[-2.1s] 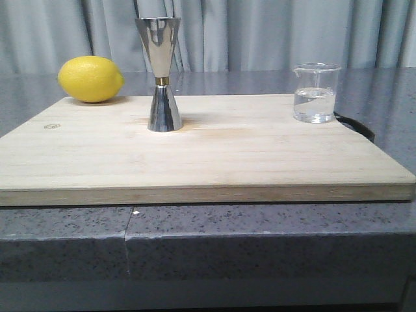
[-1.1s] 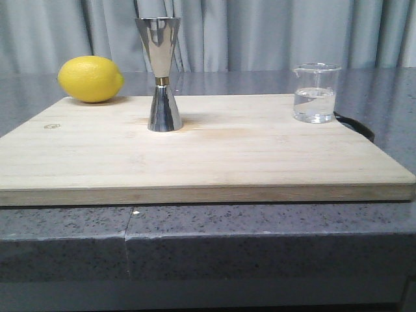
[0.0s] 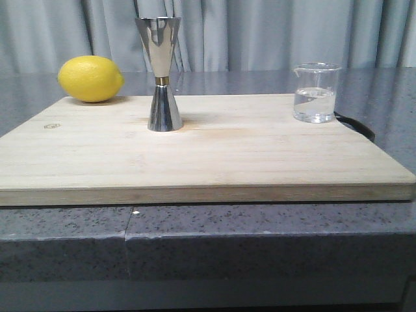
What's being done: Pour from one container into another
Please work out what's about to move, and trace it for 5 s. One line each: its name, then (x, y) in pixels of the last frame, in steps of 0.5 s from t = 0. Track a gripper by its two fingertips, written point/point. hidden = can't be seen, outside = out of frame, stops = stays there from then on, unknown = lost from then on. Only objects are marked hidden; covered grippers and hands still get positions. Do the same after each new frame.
steel double-cone jigger: (162, 74) (162, 74) (162, 74) (162, 74) (162, 74) (162, 74) (162, 74) (162, 74) (162, 74) (161, 71) (161, 50)
robot's left gripper: outside outside outside outside outside outside (67, 62)/(78, 49) (146, 69)/(153, 64) (177, 72)/(188, 69) (181, 71)/(185, 70) (181, 37)/(185, 35)

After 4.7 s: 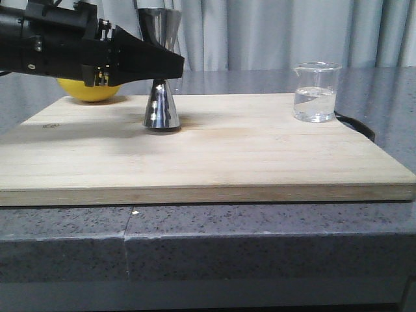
steel double-cone jigger: (161, 68) (161, 38) (161, 33) stops
small clear glass beaker: (315, 93) (315, 93) (315, 93) (315, 93) (315, 93) (315, 93) (317, 84) (312, 47) hidden hidden hidden
robot's left gripper: (181, 69)/(185, 68) (181, 30)/(185, 28) stops
robot's right gripper: outside outside (341, 27)/(402, 29) (306, 84)/(362, 81) (286, 92)/(337, 90) (282, 105)/(320, 102) (286, 103)/(315, 101) (283, 60)/(312, 56) outside outside outside

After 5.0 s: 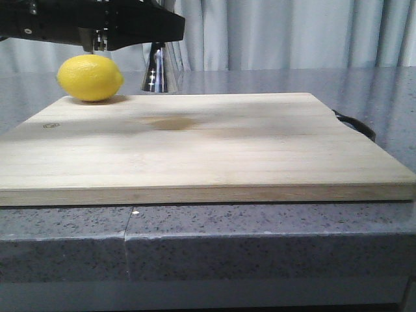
small clear glass beaker: hidden hidden hidden hidden hidden hidden hidden (348, 0) (331, 26) (309, 60) (301, 78)
robot's right gripper: outside outside outside outside outside outside outside outside (307, 35)/(329, 33) (287, 69)/(306, 66) (273, 93)/(291, 87)

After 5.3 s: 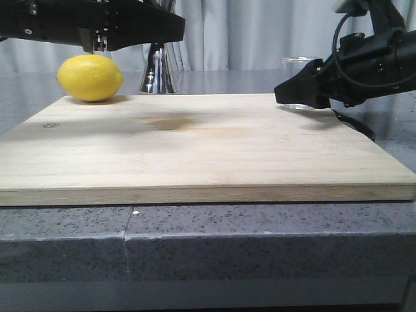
steel double-cone jigger: (160, 34) (160, 34) (160, 34) (160, 34) (161, 35) (162, 40) (163, 62) (160, 71) (154, 73) stops
robot's left gripper: (181, 30)/(185, 29) (181, 30)/(185, 29) (181, 30)/(185, 29) (181, 30)/(185, 29) (182, 30)/(186, 29) (183, 42)/(187, 42) (185, 64)/(188, 65) (184, 69)/(188, 71) (183, 68)/(188, 70) (160, 76)/(169, 81) (70, 39)/(84, 45)
robot's right gripper: (277, 97)/(295, 92) (278, 96)/(308, 90) (309, 62)/(345, 61) (341, 11)/(385, 12) outside outside outside outside outside outside outside

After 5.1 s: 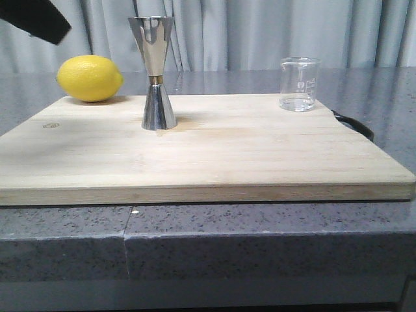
robot's left gripper: (45, 19)/(63, 22) outside outside stops

